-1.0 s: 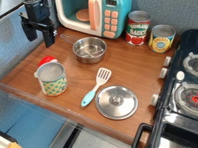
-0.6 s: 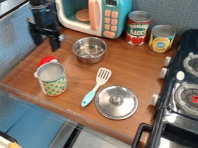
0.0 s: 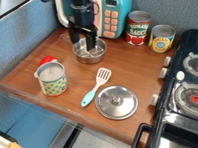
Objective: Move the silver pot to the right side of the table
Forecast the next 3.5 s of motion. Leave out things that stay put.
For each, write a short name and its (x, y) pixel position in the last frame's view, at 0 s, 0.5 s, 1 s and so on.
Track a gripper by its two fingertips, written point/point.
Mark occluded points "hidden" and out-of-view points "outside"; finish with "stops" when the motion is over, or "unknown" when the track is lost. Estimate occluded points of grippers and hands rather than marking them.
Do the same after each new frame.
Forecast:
silver pot: (89, 50) (89, 50) (87, 50) (82, 49) (106, 50) (130, 51) (126, 57) (123, 61)
black robot gripper: (75, 43)/(90, 50) (86, 54)/(100, 62) (89, 57)/(99, 62) (90, 57)/(95, 59) (116, 56)/(119, 58) (140, 56)/(144, 58) (136, 63)/(141, 67) (132, 69)/(139, 74)

